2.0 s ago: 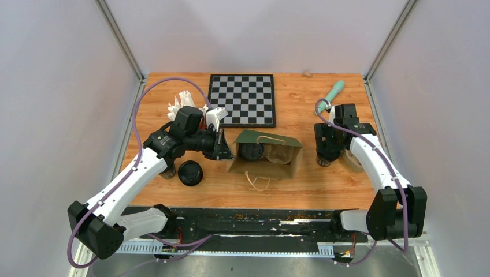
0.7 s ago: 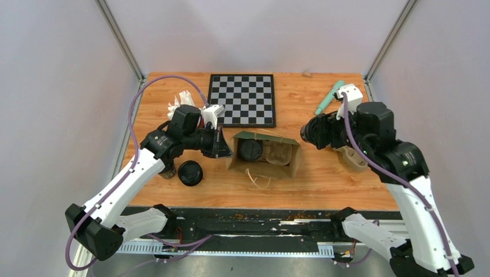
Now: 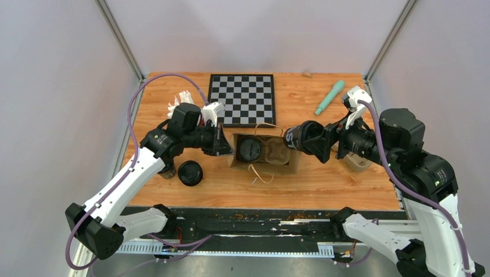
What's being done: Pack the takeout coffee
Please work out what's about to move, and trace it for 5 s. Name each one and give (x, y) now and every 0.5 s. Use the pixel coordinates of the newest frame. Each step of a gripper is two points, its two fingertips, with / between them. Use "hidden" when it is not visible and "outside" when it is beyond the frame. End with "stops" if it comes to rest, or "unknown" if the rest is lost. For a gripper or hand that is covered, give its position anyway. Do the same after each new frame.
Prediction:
black lidded coffee cup: (303, 137) (294, 150) hidden hidden hidden hidden hidden hidden hidden hidden hidden
robot's left gripper: (234, 152)/(234, 152) (235, 151)/(235, 151) (236, 152)/(236, 152) (236, 157)/(236, 157) (232, 156)/(235, 157) (233, 157)/(233, 157) (234, 161)/(234, 161) (235, 164)/(235, 164) stops
robot's right gripper: (306, 142)/(323, 129) (296, 155)/(310, 140) (269, 162)/(278, 140) (271, 163)/(277, 141) (267, 171)/(271, 149) (272, 171)/(276, 150) (272, 171)/(273, 150) (272, 173)/(272, 153) (273, 173)/(271, 153) (274, 169)/(273, 150) (274, 168)/(273, 149)

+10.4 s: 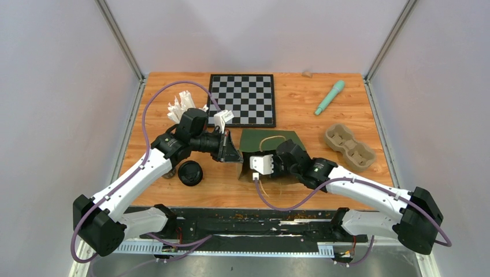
green paper bag: (272, 156) (272, 155) (270, 154) (270, 153) (270, 154) (269, 154) (270, 154) (272, 152) (272, 148) (268, 146) (267, 146)
robot's left gripper: (243, 160)/(243, 160) (243, 160)/(243, 160) (243, 161)/(243, 161) (243, 161)/(243, 161) (243, 161)/(243, 161) (244, 162)/(244, 162) (244, 161)/(244, 161) (247, 157)/(247, 157) (247, 153)/(247, 153) (249, 146)/(249, 146) (245, 147)/(246, 147)
robot's right gripper: (275, 157)/(275, 155) (278, 152)/(278, 150) (282, 150)/(282, 148) (282, 148)/(282, 147) (283, 148)/(283, 146) (280, 154)/(280, 152) (277, 156)/(278, 153) (282, 154)/(284, 148) (287, 141)/(291, 133) (295, 122)/(307, 113) (297, 123)/(310, 115)

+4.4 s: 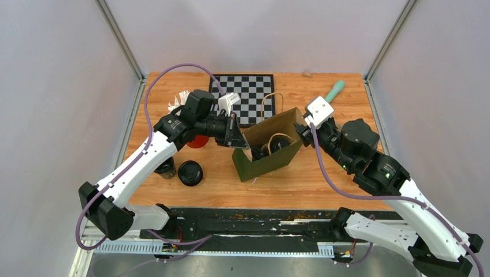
robot's left gripper: (249, 146)/(249, 146) (246, 146)/(246, 146) (238, 143)/(245, 143) (225, 123)/(237, 123) (192, 113)/(216, 114) (165, 119)/(190, 118) (151, 121)/(169, 114) (161, 126)/(171, 119) (167, 120)/(172, 117) (169, 116)/(169, 116) (165, 115)/(165, 115)
robot's right gripper: (295, 123)/(307, 113) (297, 123)/(310, 115) (297, 124)/(312, 114) (290, 132)/(315, 115) (285, 133)/(310, 116) (273, 123)/(297, 106) (272, 139)/(293, 122) (276, 145)/(296, 125) stops

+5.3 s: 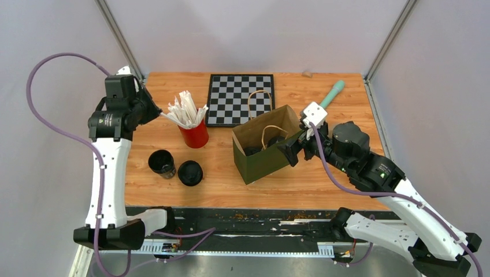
white wrapped straw: (179, 124) (171, 119) (199, 102) (231, 97) (249, 109) (265, 111) (268, 125) (260, 147) stops
robot's left gripper: (158, 110)/(158, 110) (147, 106)/(147, 106) (168, 88)/(168, 88) (189, 81)/(189, 81) (218, 91)/(218, 91) (243, 95)/(243, 95) (249, 102)/(254, 102) (205, 88)/(226, 85) (154, 113)/(168, 105) (161, 121)/(168, 115) (165, 115)/(171, 111)
robot's right gripper: (278, 146)/(299, 126) (275, 143)/(295, 123) (277, 140)/(298, 120) (290, 130)/(315, 113) (295, 125)/(323, 109) (297, 125)/(325, 110) (298, 126)/(326, 111) (297, 127)/(324, 112) (298, 129)/(326, 114) stops

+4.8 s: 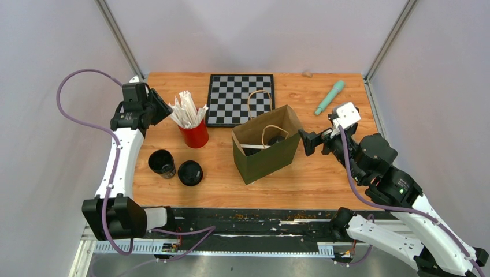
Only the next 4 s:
white wrapped straw: (184, 125) (184, 125) (180, 125) (186, 106) (191, 88) (210, 83) (250, 103) (267, 122) (264, 132)
robot's left gripper: (164, 114)/(170, 110) (167, 115)/(170, 114) (162, 113)/(162, 113) (151, 98)/(151, 98) (154, 74)/(154, 74) (171, 69)/(171, 69) (228, 87)/(228, 87) (249, 106)/(249, 106) (212, 94)/(234, 91)
robot's right gripper: (299, 130)/(327, 115) (300, 129)/(328, 115) (298, 129)/(325, 115) (295, 128)/(322, 114) (297, 125)/(324, 112) (300, 123)/(329, 110) (307, 123)/(336, 111) (308, 126)/(338, 113) (301, 136)/(328, 124)

